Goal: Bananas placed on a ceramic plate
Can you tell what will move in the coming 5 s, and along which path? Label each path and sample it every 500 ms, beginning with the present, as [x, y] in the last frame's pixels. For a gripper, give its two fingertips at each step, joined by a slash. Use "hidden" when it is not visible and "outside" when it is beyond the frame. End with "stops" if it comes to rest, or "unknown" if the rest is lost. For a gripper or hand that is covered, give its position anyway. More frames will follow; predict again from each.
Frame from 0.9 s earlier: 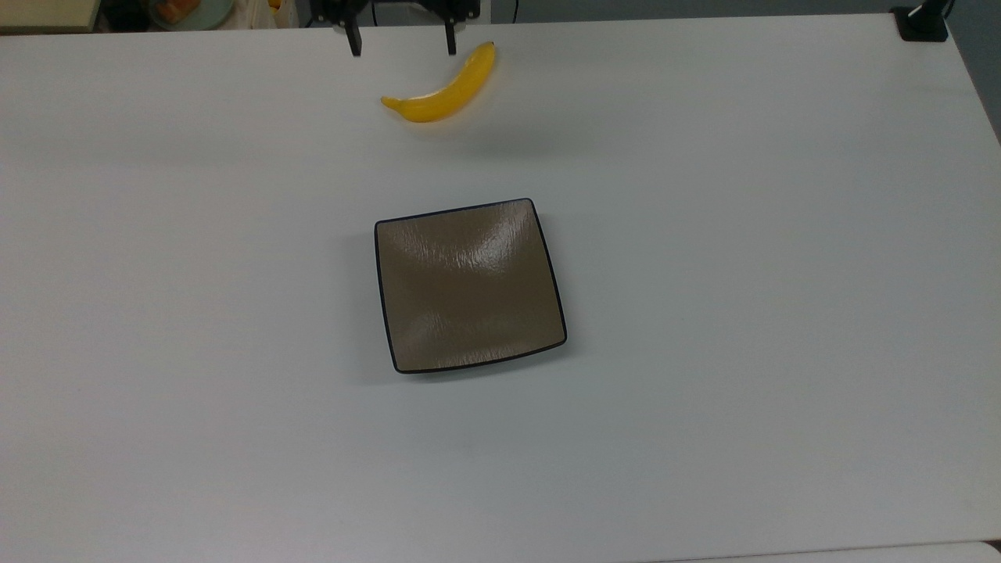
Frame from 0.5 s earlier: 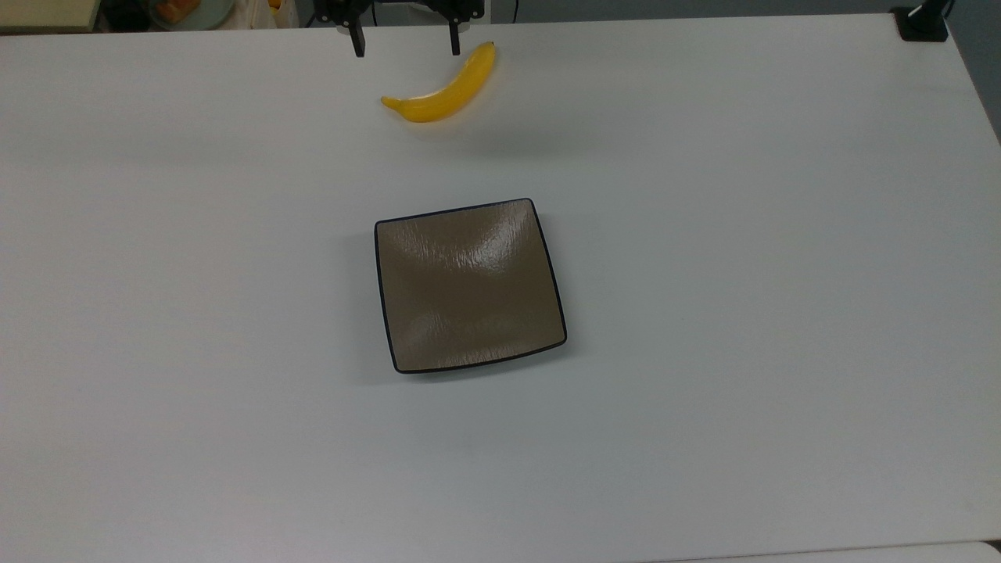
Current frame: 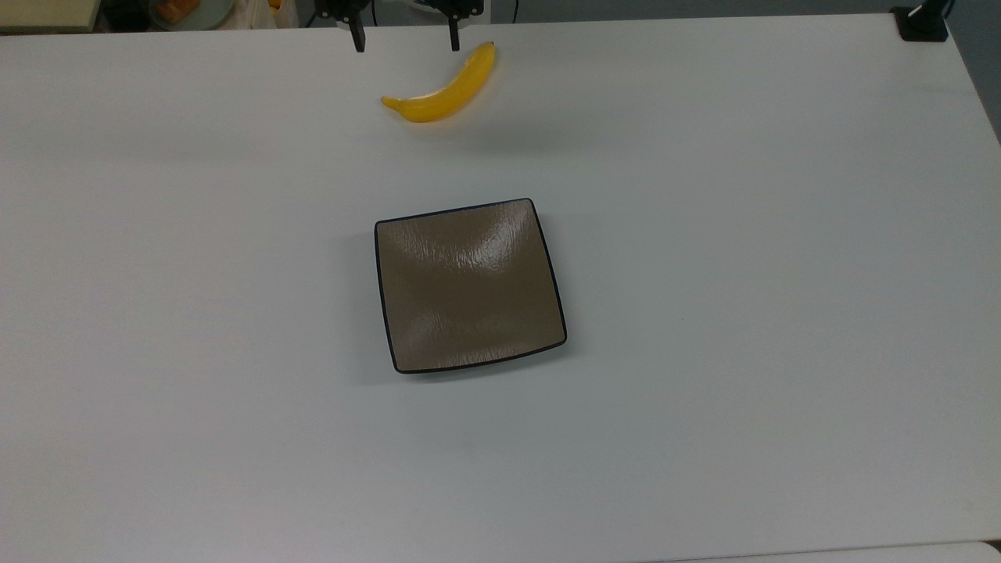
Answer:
gripper: [366, 48]/[450, 47] [379, 7]/[456, 18] [406, 6]/[470, 31] [415, 35]/[467, 67] [433, 65]/[476, 100] [442, 70]/[484, 104] [444, 74]/[480, 102] [446, 79]/[474, 100] [449, 84]/[466, 97] stops

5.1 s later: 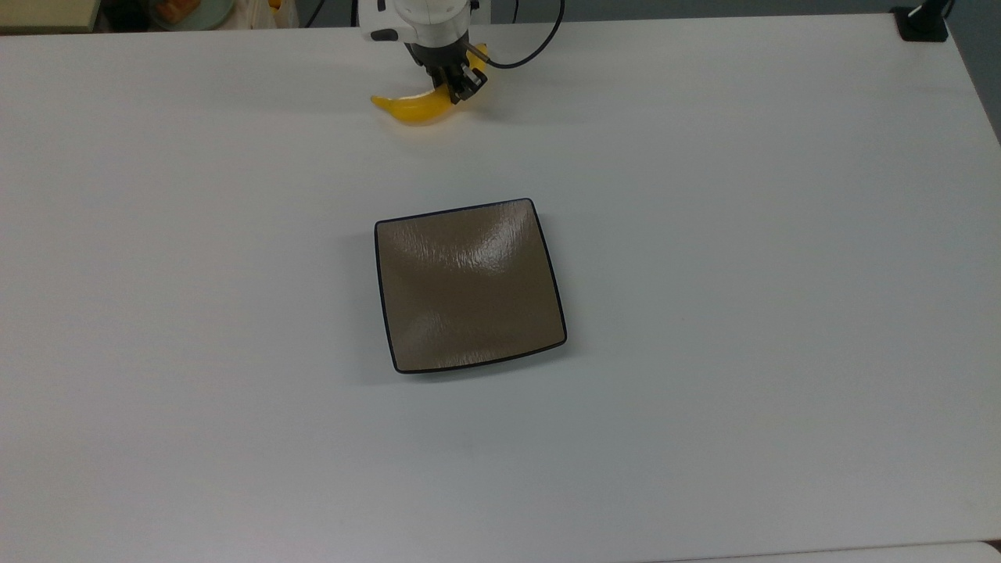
yellow banana: [438, 94] [428, 94] [419, 99] [416, 148] [416, 204] [425, 254] [435, 284] [443, 294] [467, 304] [470, 307] [460, 303]
gripper: [444, 88]/[459, 100] [436, 87]/[452, 98] [430, 87]/[449, 98] [427, 127]/[447, 137] [428, 189]/[448, 201] [435, 244]/[455, 255] [450, 271]/[469, 282] [457, 283]/[477, 293] [455, 282]/[482, 295] [442, 271]/[496, 298] [426, 210]/[490, 240]

